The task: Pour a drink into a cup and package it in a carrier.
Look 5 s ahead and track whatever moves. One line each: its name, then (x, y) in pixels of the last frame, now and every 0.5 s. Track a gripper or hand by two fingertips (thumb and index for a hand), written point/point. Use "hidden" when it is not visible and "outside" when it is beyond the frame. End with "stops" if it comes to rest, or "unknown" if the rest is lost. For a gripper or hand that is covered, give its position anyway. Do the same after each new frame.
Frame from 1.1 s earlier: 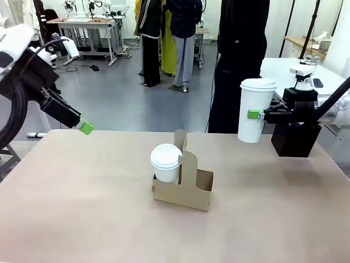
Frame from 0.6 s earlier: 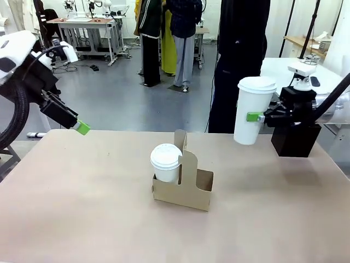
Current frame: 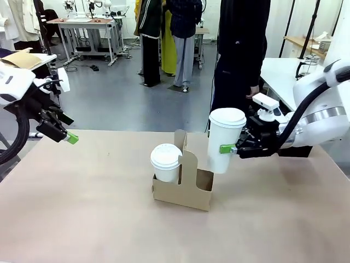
white lidded paper cup: (224, 140) (211, 143) (210, 151) (209, 159) (209, 169) (210, 174) stops
white lidded paper cup: (167, 169) (167, 169) (168, 169) (169, 169) (172, 169) (175, 169) stops
brown cardboard cup carrier: (183, 177) (183, 177) (184, 177) (185, 177) (188, 178) stops
hand on the left: (253, 98)/(247, 97) (251, 97)/(244, 96) (240, 95)/(233, 94) (229, 93)/(221, 92) (209, 94)/(203, 94) (189, 95)/(186, 97) (173, 95)/(171, 98) (167, 102)/(165, 106) (154, 118)/(154, 122) (145, 127)/(144, 131) (141, 132)/(138, 136)
hand on the right: outside outside outside (239, 82)/(240, 84) (237, 84)/(238, 86) (229, 91)/(230, 93) (218, 100)/(219, 103) (220, 111)/(220, 114) (217, 115)/(218, 118) (216, 121)/(217, 125) (216, 127)/(217, 131)
robot's right gripper: (210, 134)/(221, 147) (197, 138)/(207, 152) (194, 146)/(203, 159) (194, 154)/(203, 167) (195, 166)/(206, 181) (197, 166)/(211, 184) (208, 154)/(220, 172) (254, 126)/(257, 138) (314, 128)/(305, 134) (323, 137)/(312, 144) (321, 137)/(310, 144)

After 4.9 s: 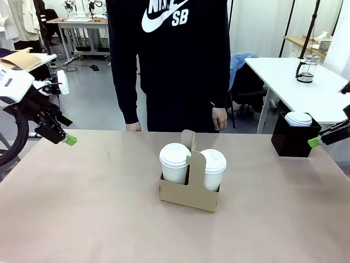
white lidded paper cup: (211, 176) (211, 176) (211, 176) (211, 176) (233, 143) (255, 110) (277, 77) hidden hidden hidden hidden
white lidded paper cup: (175, 169) (175, 169) (175, 169) (175, 169) (203, 137) (232, 106) (260, 75) (288, 73) (310, 72) stops
brown cardboard cup carrier: (190, 178) (190, 178) (190, 178) (190, 178) (216, 145) (242, 112) (268, 79) (295, 75) (316, 71) stops
hand on the left: (139, 132)/(137, 136) (145, 131)/(142, 136) (165, 131)/(161, 136) (204, 120)/(190, 129) (228, 99)/(217, 106) (251, 77)/(244, 83) (275, 56)/(270, 60) (305, 54)/(306, 56) (325, 54)/(329, 56) (292, 72)/(290, 76) (229, 114)/(222, 113)
hand on the right: (216, 127)/(218, 130) (214, 129)/(214, 132) (223, 130)/(225, 134) (229, 130)/(230, 133) (229, 119)/(229, 122) (229, 107)/(228, 110) (229, 95)/(227, 99) outside outside outside outside

